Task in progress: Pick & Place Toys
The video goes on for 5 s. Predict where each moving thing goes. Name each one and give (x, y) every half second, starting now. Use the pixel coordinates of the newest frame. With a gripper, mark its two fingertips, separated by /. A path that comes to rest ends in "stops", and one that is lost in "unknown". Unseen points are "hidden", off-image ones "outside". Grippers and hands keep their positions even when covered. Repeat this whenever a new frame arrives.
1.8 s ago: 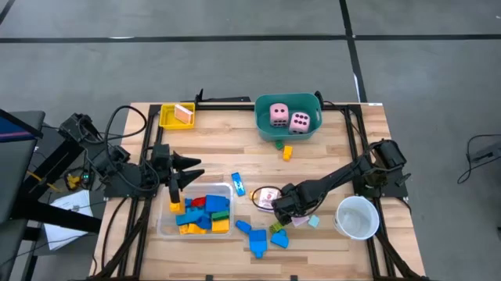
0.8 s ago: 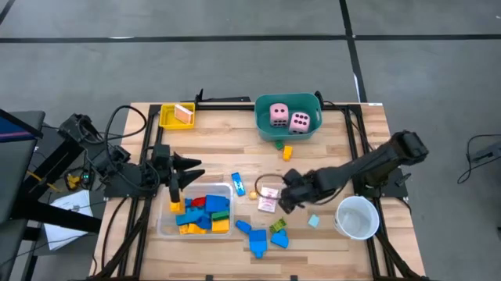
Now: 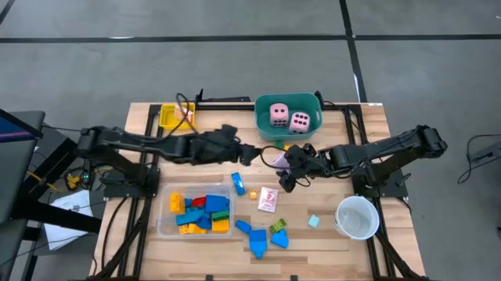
lilac card box: (282, 162) (281, 160) (278, 157) (277, 155) (276, 155) (265, 143) (229, 128) (194, 119) (179, 115) (175, 113) (173, 110)
robot's left gripper: (255, 148)/(263, 150) (267, 157)/(275, 159) (267, 157)/(275, 159) (265, 157)/(272, 159) (268, 155)/(269, 156) (262, 145)/(264, 146) (223, 123)/(226, 123) (190, 114)/(193, 114) (171, 110)/(173, 109) (167, 110)/(169, 108) (172, 111)/(174, 110)
robot's right gripper: (277, 173)/(286, 160) (275, 170)/(284, 158) (270, 167)/(279, 154) (268, 165)/(276, 152) (267, 167)/(276, 153) (270, 171)/(280, 156) (275, 177)/(285, 162) (275, 179)/(285, 164) (276, 178)/(287, 164) (276, 176)/(287, 163) (276, 173)/(287, 160)

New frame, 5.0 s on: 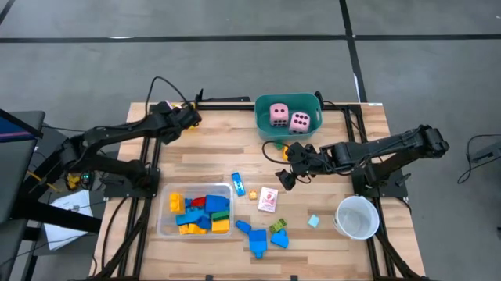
robot's left gripper: (172, 111)/(174, 110) (177, 111)/(179, 110) (175, 111)/(177, 109) (176, 111)/(180, 108) (175, 108)/(183, 103) (189, 90)/(197, 90) (220, 118)/(222, 123) (212, 122)/(208, 132) (216, 123)/(213, 133) stops
robot's right gripper: (276, 173)/(287, 160) (277, 176)/(288, 163) (279, 176)/(290, 162) (279, 175)/(289, 161) (278, 175)/(288, 161) (277, 171)/(288, 158) (277, 167)/(290, 157) (290, 198)/(302, 185) (303, 227)/(314, 212) (308, 228)/(318, 212) (309, 226)/(316, 216)

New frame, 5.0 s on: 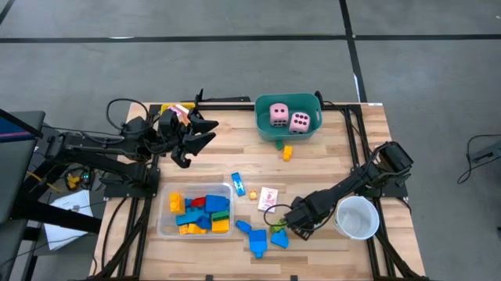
small pale blue block: hidden hidden hidden (271, 146) (268, 151) (266, 157) (266, 155) (264, 154) (262, 154) (260, 154) (247, 166)
robot's left gripper: (219, 124)/(215, 134) (219, 124)/(216, 134) (225, 125)/(224, 134) (244, 141)/(246, 151) (258, 133)/(264, 154) (263, 146)/(264, 169) (262, 142)/(265, 165) (268, 143)/(271, 166) (269, 148)/(271, 161) (269, 150)/(270, 160) (267, 152)/(268, 161)
robot's right gripper: (309, 226)/(316, 216) (307, 216)/(313, 209) (277, 183)/(283, 178) (268, 141)/(268, 140) (263, 151)/(262, 150) (263, 154)/(261, 153) (263, 154)/(261, 153) (260, 153)/(258, 153) (257, 154)/(256, 154) (258, 155)/(256, 154) (257, 148)/(255, 146)

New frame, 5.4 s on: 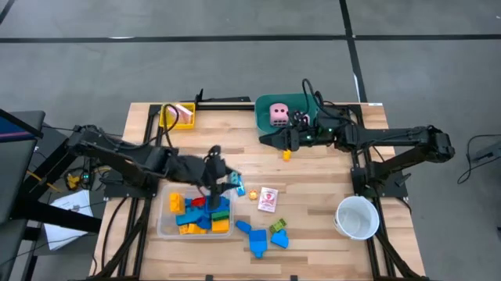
small pale blue block: (234, 179) hidden hidden hidden hidden (191, 209) stops
yellow building block: (287, 153) (287, 153) (287, 153) (287, 153) (287, 153) (287, 153) hidden hidden hidden hidden (287, 164)
robot's left gripper: (243, 174)/(244, 182) (216, 202)/(217, 211) (203, 207)/(204, 216) (203, 208)/(204, 214) (221, 202)/(221, 207) (204, 147)/(204, 154) (215, 157)/(215, 164) stops
robot's right gripper: (260, 140)/(259, 139) (259, 142)/(259, 139) (260, 143)/(259, 140) (259, 143)/(259, 140) (267, 163)/(275, 157) (276, 162)/(290, 158) (279, 159)/(294, 158) (282, 155)/(296, 154) (288, 155)/(299, 155) (292, 158)/(296, 157) (284, 171)/(289, 169)

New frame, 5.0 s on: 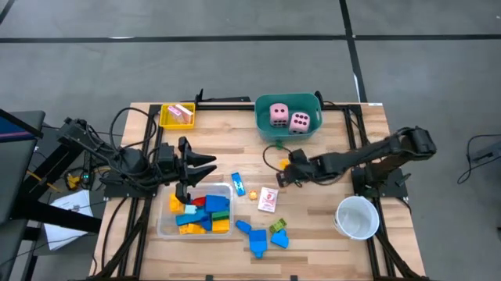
yellow building block: (287, 164) (268, 168) (258, 172) (253, 172) (253, 172) (251, 176) (239, 173) (221, 164) (207, 180) (190, 216) (179, 224)
robot's left gripper: (216, 158)/(216, 165) (228, 154)/(231, 164) (253, 156)/(254, 171) (256, 166)/(255, 181) (255, 170)/(255, 180) (255, 173)/(255, 178) (241, 190)/(241, 196) (214, 140)/(218, 144) (210, 175)/(212, 179) (193, 218)/(194, 223) (178, 223)/(180, 229)
robot's right gripper: (284, 171)/(289, 169) (268, 178)/(269, 174) (257, 182)/(257, 177) (254, 180)/(254, 176) (254, 180)/(254, 175) (254, 182)/(254, 173) (259, 179)/(260, 167) (267, 176)/(271, 165) (269, 173)/(273, 162) stops

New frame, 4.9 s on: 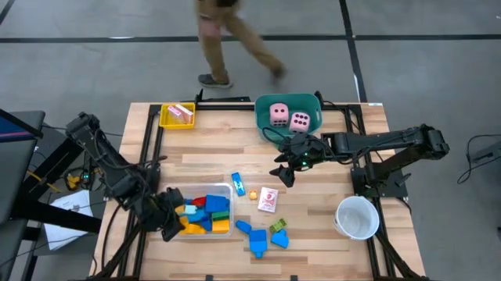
pink and white card pack: (268, 199) (268, 199) (268, 199) (268, 199) (268, 199) (268, 199) (268, 199) (269, 199) (273, 200) (277, 201) (278, 201)
robot's left gripper: (183, 224)/(185, 229) (171, 224)/(173, 230) (170, 223)/(174, 230) (172, 224)/(176, 234) (193, 220)/(191, 229) (211, 180)/(210, 192) (213, 175)/(214, 188) (214, 176)/(215, 189) (214, 176)/(215, 189) (215, 176)/(215, 188) (221, 156)/(225, 162)
robot's right gripper: (270, 173)/(274, 162) (270, 173)/(274, 162) (270, 173)/(274, 162) (270, 173)/(275, 162) (273, 176)/(279, 165) (263, 196)/(264, 182) (257, 202)/(256, 189) (250, 204)/(251, 192) (251, 202)/(252, 195) (249, 191)/(250, 184) (254, 164)/(255, 155)

